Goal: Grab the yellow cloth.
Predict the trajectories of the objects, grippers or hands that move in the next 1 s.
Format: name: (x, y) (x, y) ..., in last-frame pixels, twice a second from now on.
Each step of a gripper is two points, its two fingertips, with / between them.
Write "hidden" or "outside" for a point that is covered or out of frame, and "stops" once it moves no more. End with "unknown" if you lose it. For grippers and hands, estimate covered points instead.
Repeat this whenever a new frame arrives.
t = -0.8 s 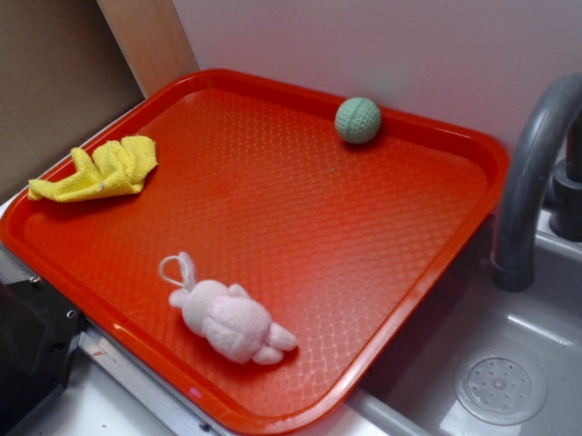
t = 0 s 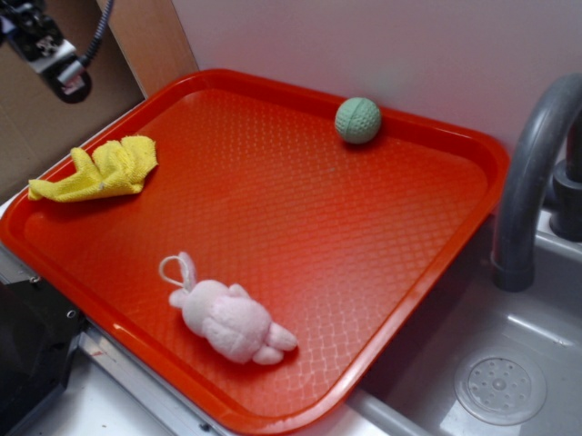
robot's right gripper: (40, 56)/(78, 83) (86, 160)/(108, 187) (94, 182)/(113, 202)

